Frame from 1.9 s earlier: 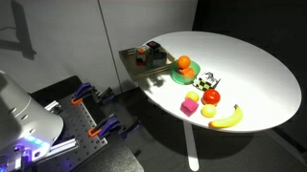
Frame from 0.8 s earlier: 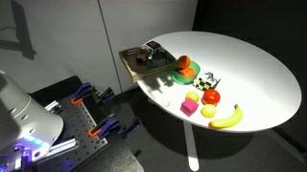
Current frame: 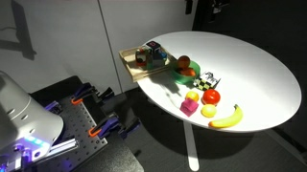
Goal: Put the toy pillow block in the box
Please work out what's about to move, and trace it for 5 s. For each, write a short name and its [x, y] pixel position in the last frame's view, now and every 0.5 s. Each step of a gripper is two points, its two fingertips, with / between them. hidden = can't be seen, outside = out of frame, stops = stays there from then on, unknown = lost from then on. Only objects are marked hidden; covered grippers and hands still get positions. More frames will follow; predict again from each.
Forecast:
gripper: [210, 22]/[189, 15] [223, 40]/[201, 33] [224, 45]/[203, 38] [224, 46]/[202, 38] [218, 62]/[200, 53] [217, 73]/[201, 63] [218, 78]/[203, 69] [219, 77]/[204, 68] [218, 77]/[204, 69] [217, 77]/[203, 70] [220, 78]/[205, 70]

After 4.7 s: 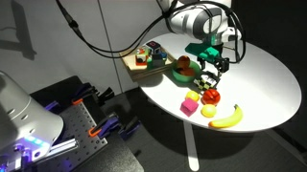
checkered plush toy block: [207, 82] [207, 82] [207, 82] [207, 82] [207, 82] [209, 81] [211, 80] [212, 74] [209, 60] [202, 49] [186, 43]
gripper: [219, 77]/[204, 70] [221, 79]/[206, 71] [220, 80]/[205, 72] [219, 80]/[205, 73] [218, 82]/[204, 75] [218, 83]/[207, 78] [218, 81]/[213, 78] [219, 70]/[216, 68] [220, 55]/[217, 54] [205, 46]/[203, 44] [190, 41]/[188, 40]

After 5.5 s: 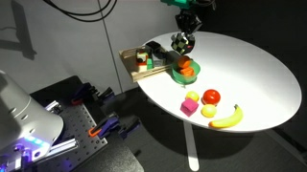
checkered plush toy block: [183, 43] [182, 43] [177, 40] [169, 37] [163, 39] [156, 41] [153, 44] [153, 48] stops
gripper: [187, 41]/[184, 40] [186, 41]/[184, 40] [180, 39]/[178, 38] [172, 32]/[170, 31] [163, 31]/[161, 30] [156, 36]/[154, 35] [155, 42]/[151, 41] [159, 43]/[147, 40] [161, 38]/[148, 35] [158, 36]/[145, 33] [151, 32]/[137, 29]

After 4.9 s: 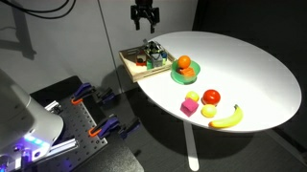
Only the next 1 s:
gripper: [152, 33]/[139, 30] [147, 27]/[133, 24] [149, 23]/[136, 20]

